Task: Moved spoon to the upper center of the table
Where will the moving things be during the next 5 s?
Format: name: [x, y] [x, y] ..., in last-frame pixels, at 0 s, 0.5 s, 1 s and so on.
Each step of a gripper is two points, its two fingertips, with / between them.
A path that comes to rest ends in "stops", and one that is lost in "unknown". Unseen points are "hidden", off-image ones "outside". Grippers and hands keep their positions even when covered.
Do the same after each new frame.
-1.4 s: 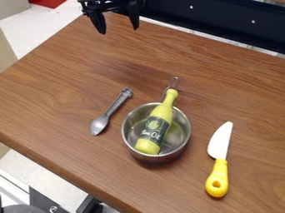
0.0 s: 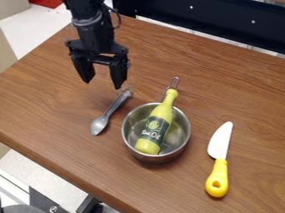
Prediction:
gray spoon: [110, 113] [110, 113] [110, 113] [110, 113] [110, 113] [103, 108] [104, 93] [118, 64] [144, 56] [168, 63] [179, 67]
black robot gripper: [87, 83]/[118, 88] [90, 93]/[119, 99] [94, 103]/[120, 110] [96, 108]/[121, 118] [98, 107]/[118, 115] [102, 105]/[109, 110] [106, 91]/[111, 95] [119, 64]/[123, 68] [149, 56]/[149, 60] [171, 64]/[169, 69] [184, 68]/[182, 73]

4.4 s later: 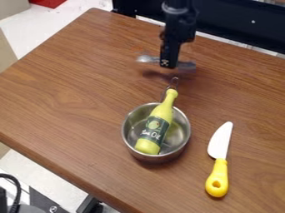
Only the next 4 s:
gray spoon: [166, 63] [177, 66] [186, 72] [192, 81] [198, 90] stops
black robot gripper: [169, 63]/[167, 68] [182, 67]/[179, 72] [191, 73]/[189, 79] [196, 83]/[193, 88] [201, 92]/[198, 98] [194, 71]/[193, 80] [186, 50]/[188, 62] [178, 30]/[183, 44] [141, 22]/[158, 38]

